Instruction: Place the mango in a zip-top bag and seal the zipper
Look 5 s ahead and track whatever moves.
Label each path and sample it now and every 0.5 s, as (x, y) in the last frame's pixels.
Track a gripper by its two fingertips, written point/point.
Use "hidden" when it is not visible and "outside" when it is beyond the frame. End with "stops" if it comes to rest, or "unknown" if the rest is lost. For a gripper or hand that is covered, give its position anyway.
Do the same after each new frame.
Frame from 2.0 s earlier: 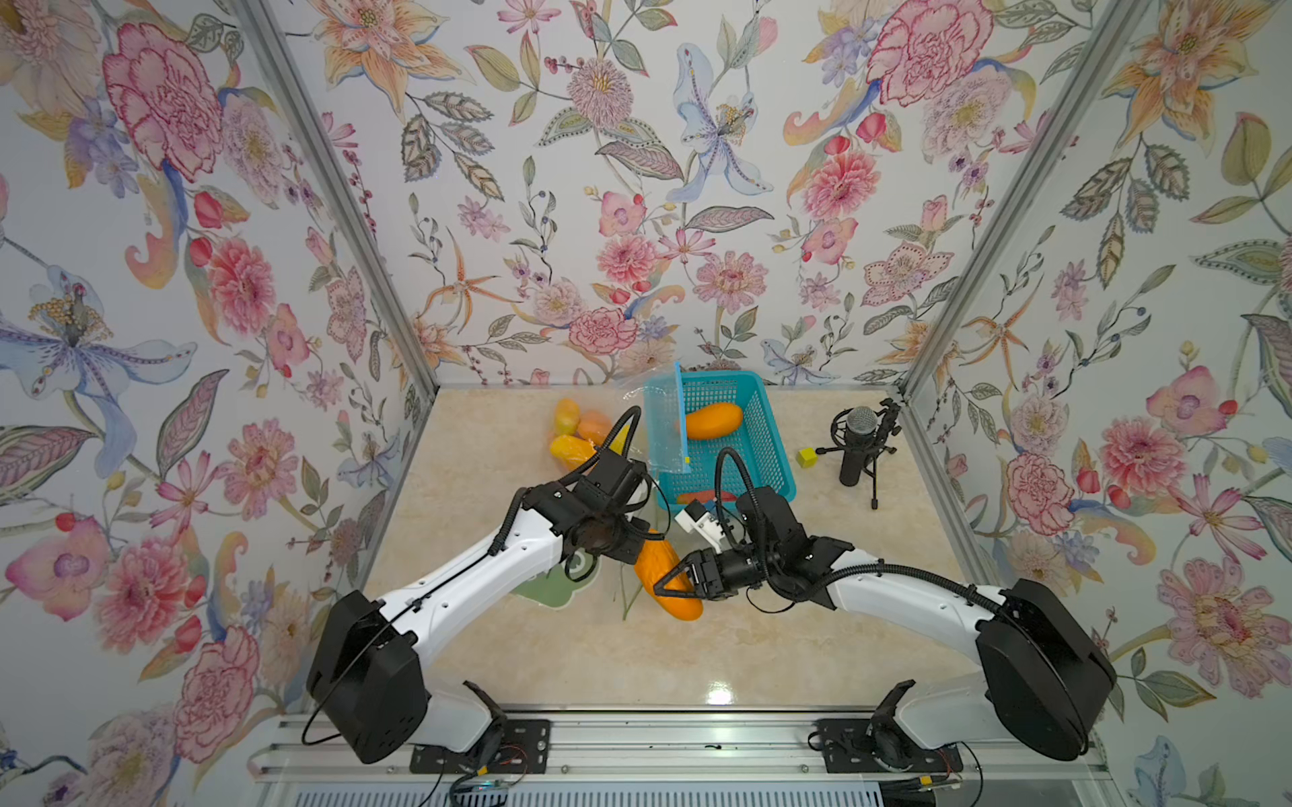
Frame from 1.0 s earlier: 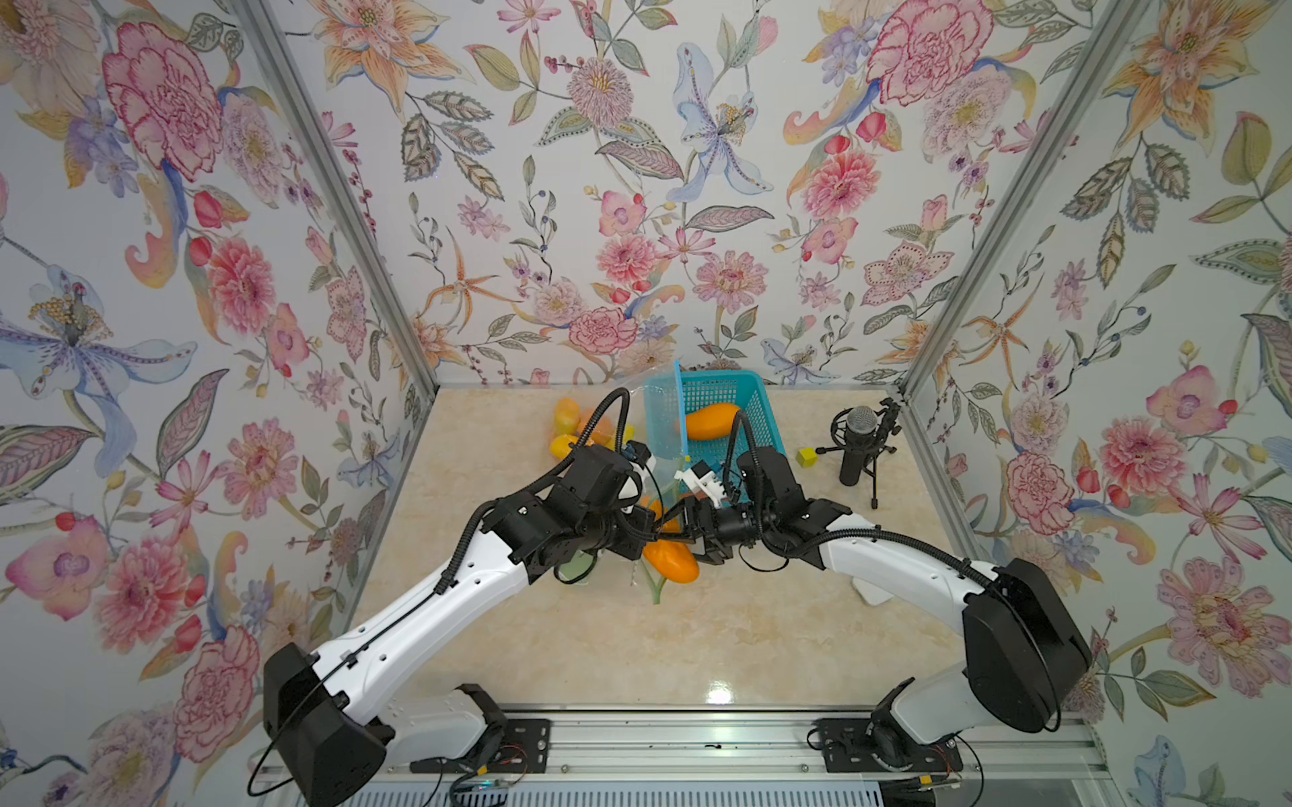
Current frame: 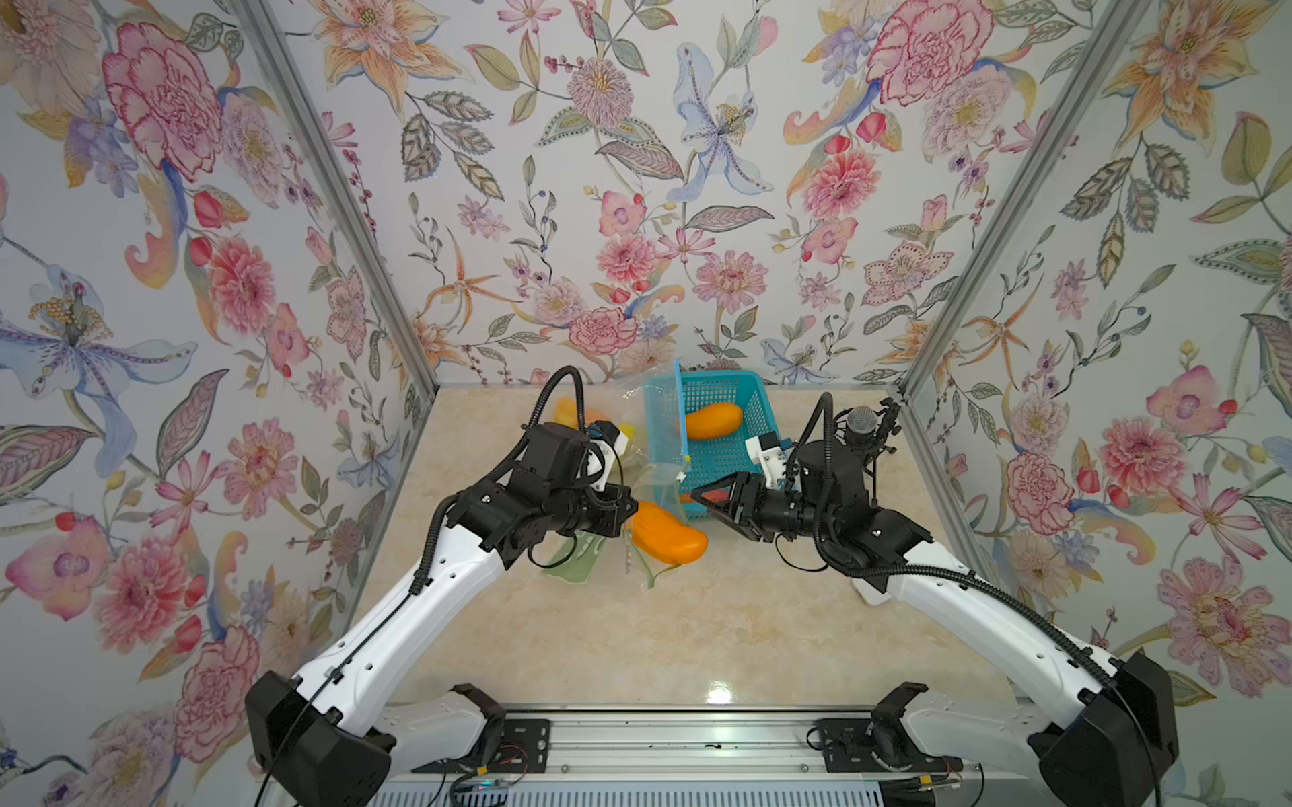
orange mango: (664, 533) (657, 538) (650, 543) (632, 543) (571, 527) (565, 555) stops
clear zip-top bag with green print: (612, 543) (612, 546) (613, 550) (610, 545) (589, 504) (577, 531) stops
robot's left gripper: (636, 507)/(638, 507) (638, 501)/(640, 501) (642, 501)/(643, 501) (620, 517)/(621, 517) (580, 452)/(581, 452) (569, 493)/(571, 493) (575, 501)/(576, 501) stops
robot's right gripper: (694, 495)/(707, 509) (682, 526)/(702, 530) (678, 516)/(686, 517) (673, 498)/(674, 499) (671, 481)/(672, 481) (661, 510)/(674, 512) (715, 441)/(750, 463) (707, 422)/(735, 449) (707, 412)/(726, 435) (713, 416)/(729, 430) (715, 392)/(744, 415)

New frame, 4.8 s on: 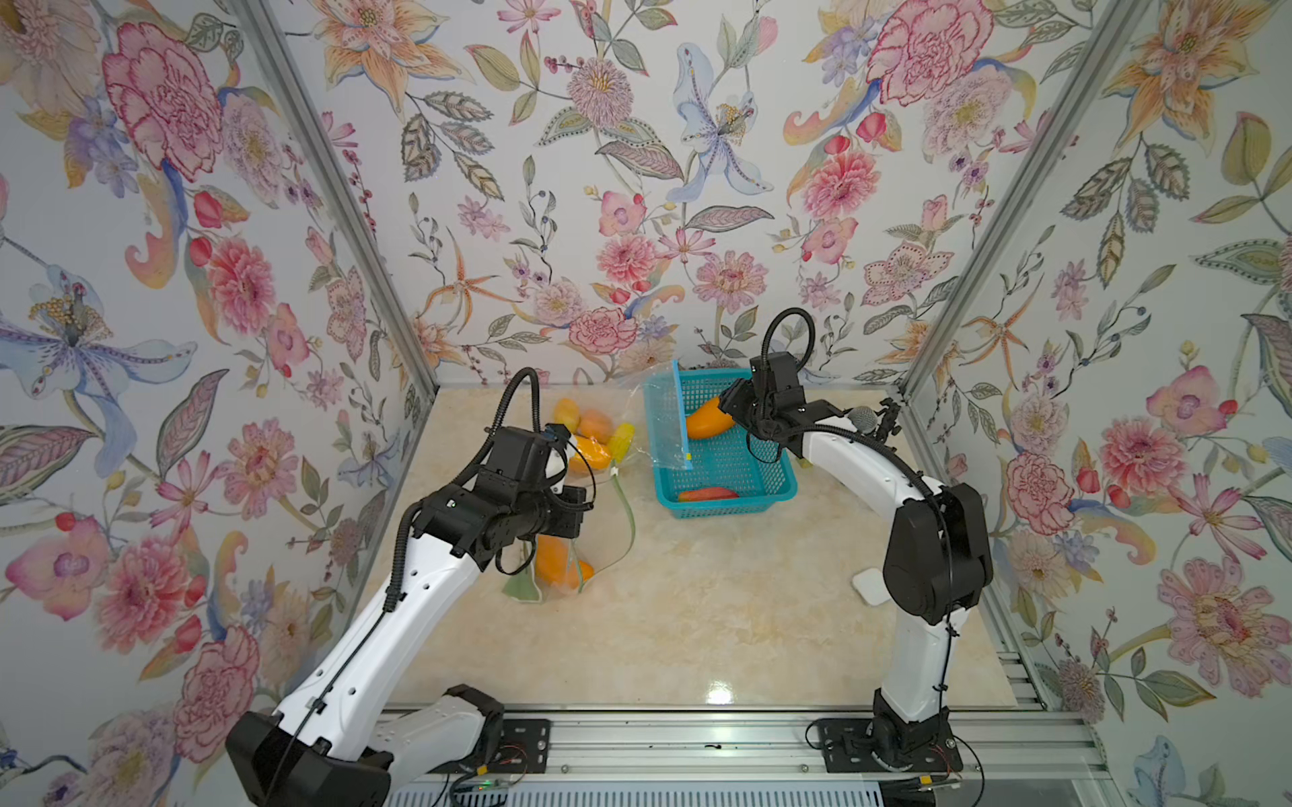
orange mango: (711, 418) (711, 418) (711, 416) (712, 414) (688, 436) (648, 472) (612, 525) (606, 541) (600, 545) stops
robot's left gripper: (578, 506)/(580, 506) (580, 507)/(582, 507) (580, 514)/(581, 514) (580, 514)/(581, 514) (583, 512)/(584, 513) (589, 506)/(590, 506) (592, 497)/(593, 498) (589, 482)/(590, 482) (589, 494)/(590, 494) stops
robot's right gripper: (723, 396)/(744, 413) (706, 413)/(737, 440) (701, 406)/(728, 431) (705, 411)/(727, 427) (720, 396)/(746, 410) (634, 474)/(660, 467) (586, 501)/(624, 485) (623, 468)/(660, 458) (706, 442)/(749, 434) (708, 492)/(746, 474) (695, 514)/(726, 493)

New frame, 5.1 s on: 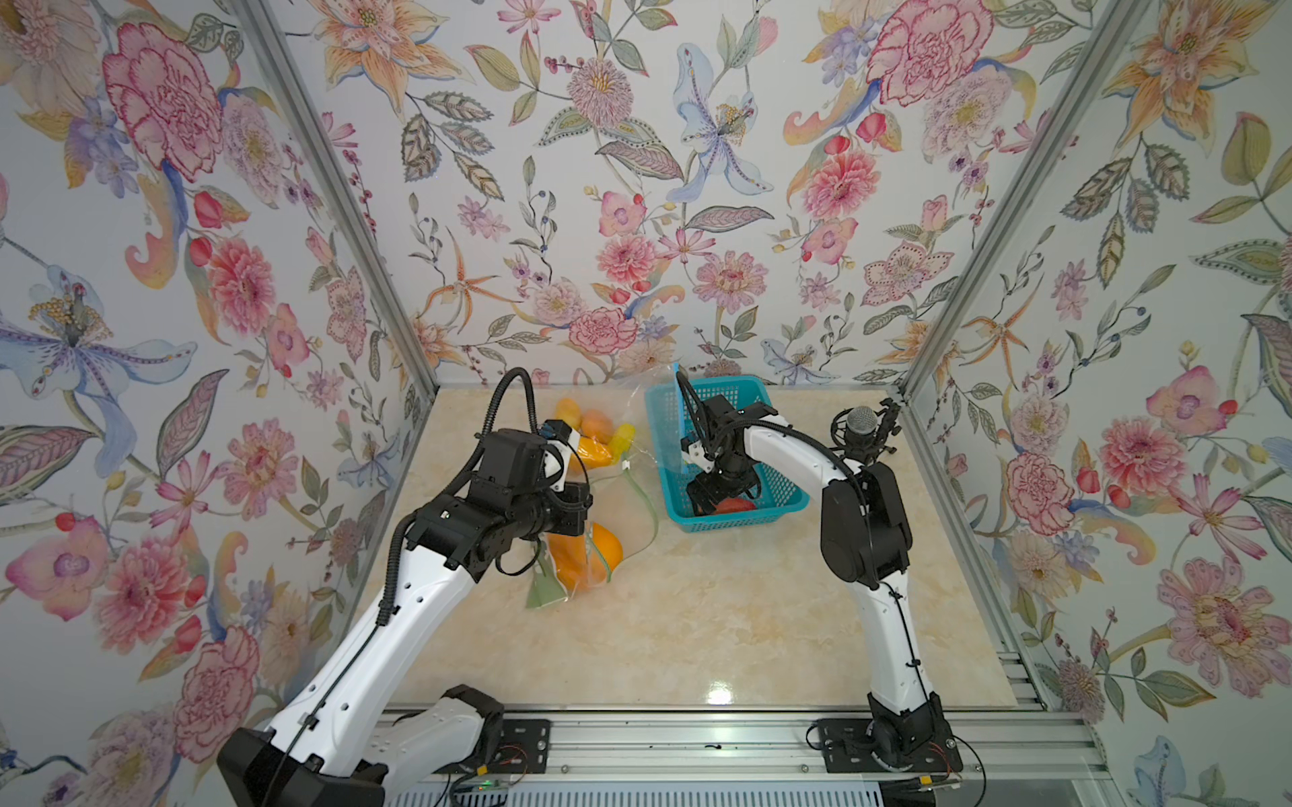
red-orange mango: (723, 504) (729, 502) (735, 500) (733, 500) (727, 498) (723, 496) (720, 477) (703, 461) (656, 481) (620, 511) (618, 522)
robot's right gripper: (698, 513)/(728, 494) (711, 493)/(746, 477) (711, 509)/(745, 489) (715, 501)/(737, 488) (711, 477)/(738, 462) (711, 508)/(736, 493) (712, 499)/(729, 491) (713, 448)/(732, 440) (636, 505)/(650, 495) (609, 515)/(634, 496) (642, 495)/(669, 481)

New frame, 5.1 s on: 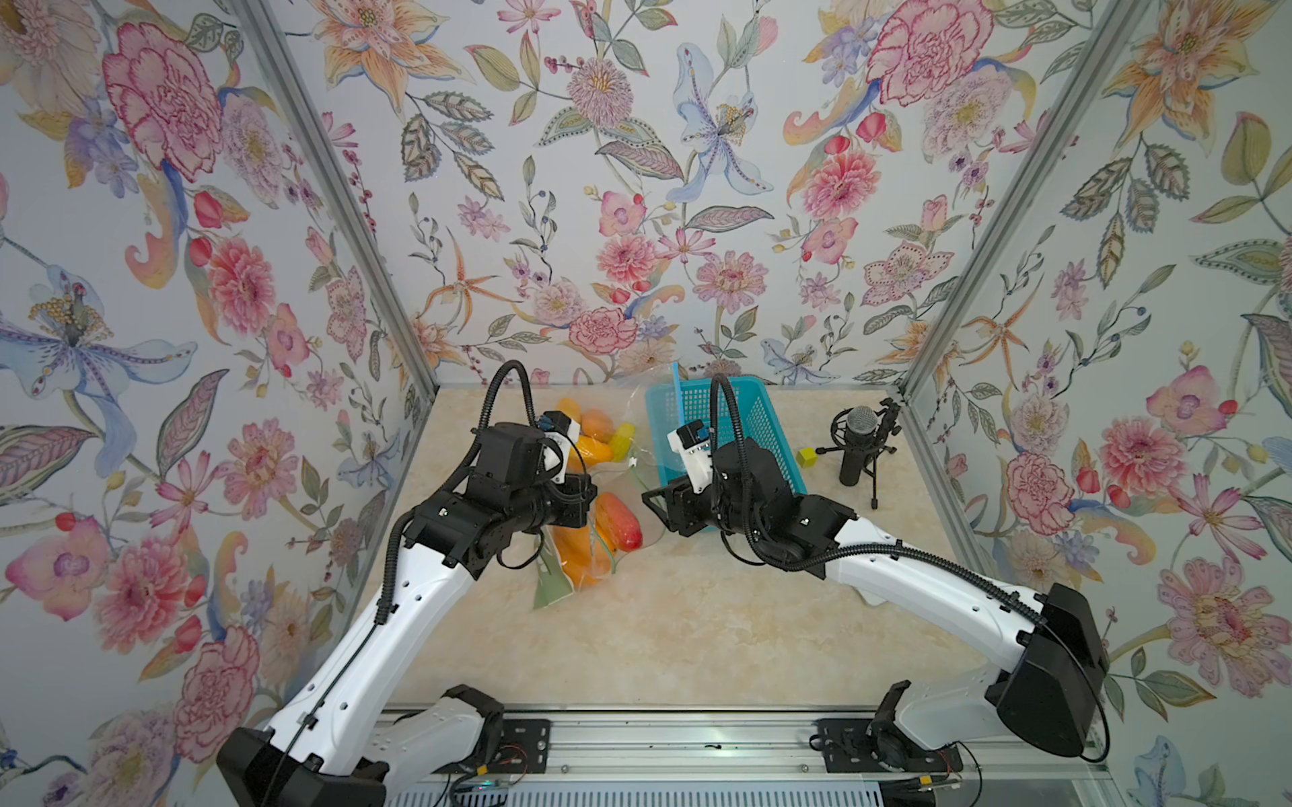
orange mango: (573, 555) (581, 549) (618, 527) (606, 532) (598, 535) (597, 540) (598, 542) (598, 543) (596, 569) stops
orange mango: (600, 545) (604, 537) (642, 523) (638, 533) (635, 540) (635, 544) stops
red-orange mango: (618, 523) (618, 510) (622, 498) (607, 511) (594, 519) (587, 527) (587, 532) (587, 533) (589, 552) stops
clear zip-top bag with green print: (598, 535) (602, 529) (628, 510) (625, 514) (625, 517) (629, 523) (632, 525) (632, 525) (629, 533) stops
robot's left gripper: (594, 490)/(596, 490) (594, 489)/(595, 489) (633, 506)/(634, 506) (600, 480)/(638, 495) (532, 435)/(586, 452) (557, 445)/(593, 475) (577, 470)/(597, 490) (587, 480)/(588, 481) stops
robot's right gripper: (645, 496)/(668, 486) (644, 479)/(645, 478) (615, 438)/(616, 438) (621, 464)/(622, 464) (622, 471)/(622, 470) (633, 483)/(633, 482) (633, 493)/(633, 493) (633, 493)/(633, 492) (650, 466)/(659, 449) (622, 453)/(627, 428) (600, 480)/(600, 464)

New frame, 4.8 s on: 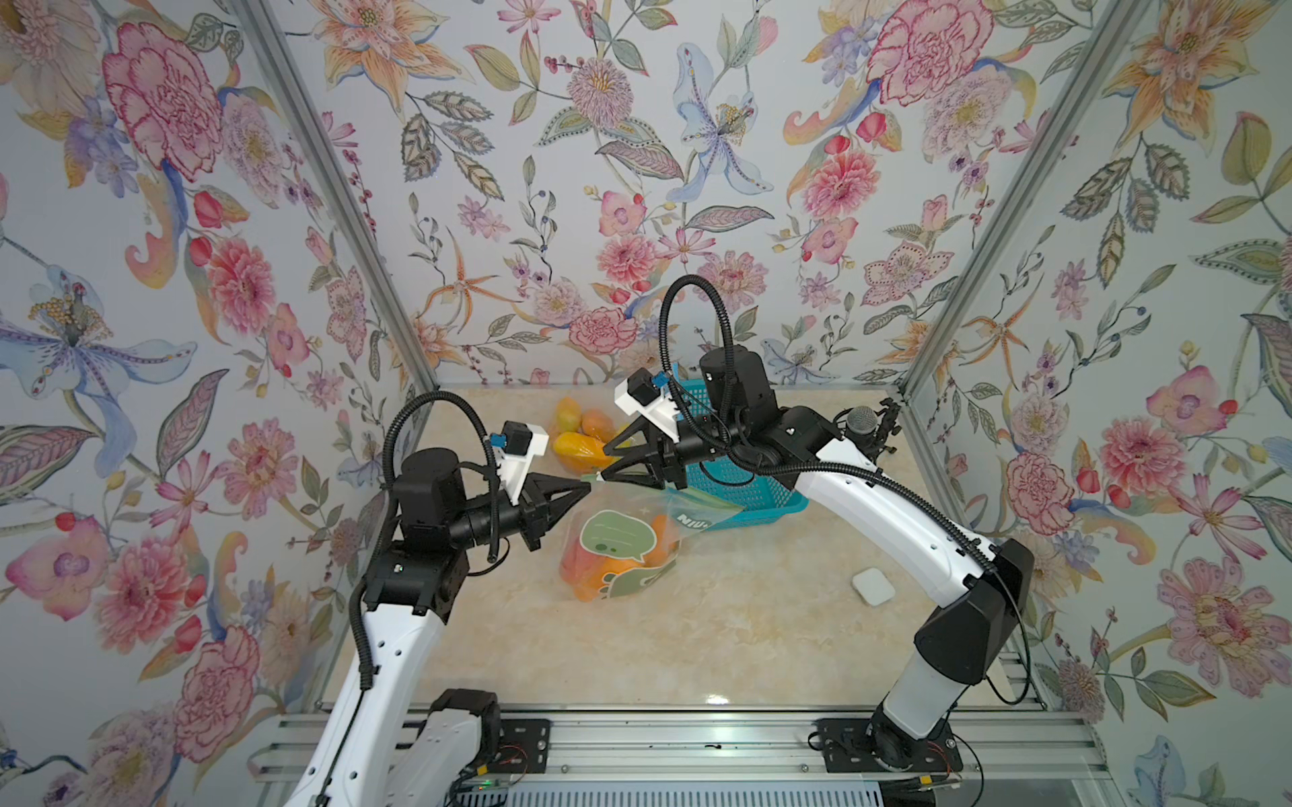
robot's left gripper: (589, 487)/(590, 487) (590, 488)/(591, 489) (590, 488)/(591, 489) (586, 487)/(587, 488) (579, 482)/(580, 483) (572, 477)/(573, 478) (568, 475)/(569, 475) stops
robot's right gripper: (604, 474)/(605, 452) (599, 478)/(599, 465) (600, 481)/(600, 478) (602, 482)/(602, 479) (623, 486)/(624, 483) (650, 495)/(650, 492) (682, 505)/(682, 502) (715, 510)/(715, 507) (726, 514)/(727, 511) (720, 522)/(732, 493) (641, 503)/(655, 470)

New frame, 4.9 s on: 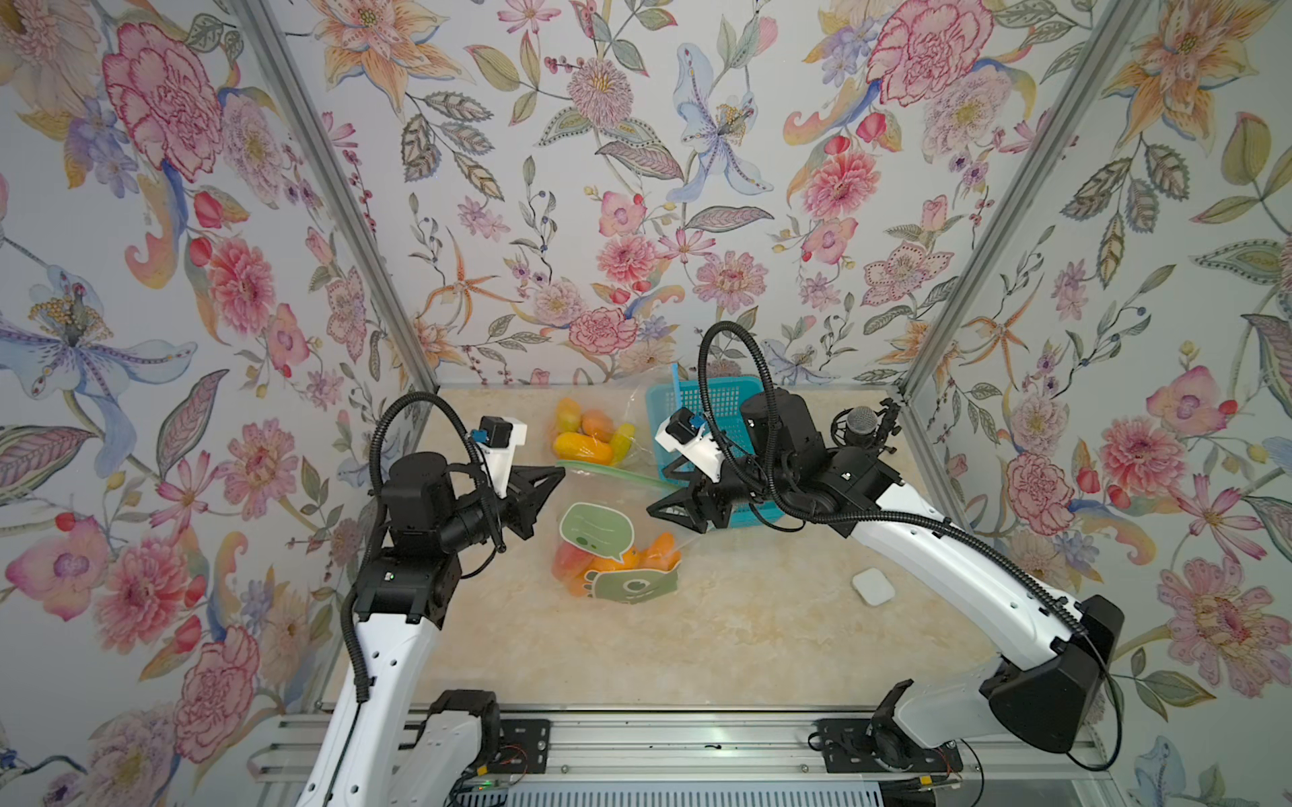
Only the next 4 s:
orange mango: (594, 567) (598, 558) (581, 552) (507, 551) (555, 527) stops
orange mango: (650, 557) (644, 564) (622, 567) (555, 555) (583, 537) stops
red-orange mango: (575, 559) (585, 544) (570, 535) (488, 536) (551, 502) stops
clear zip-top bag with green print: (628, 531) (614, 533) (589, 531) (541, 510) (600, 490) stops
robot's left gripper: (563, 471)/(564, 471) (558, 468)/(560, 469) (477, 449)/(530, 453) (427, 442)/(496, 436) (462, 448)/(523, 447) (493, 468)/(548, 467) (462, 488)/(518, 485) (449, 503)/(502, 497) (455, 501)/(508, 496)
robot's right gripper: (650, 509)/(663, 474) (626, 482)/(626, 481) (557, 489)/(558, 488) (544, 425)/(545, 425) (625, 424)/(646, 426) (724, 401)/(773, 396) (850, 483)/(909, 494) (839, 512)/(894, 520) (833, 493)/(887, 499)

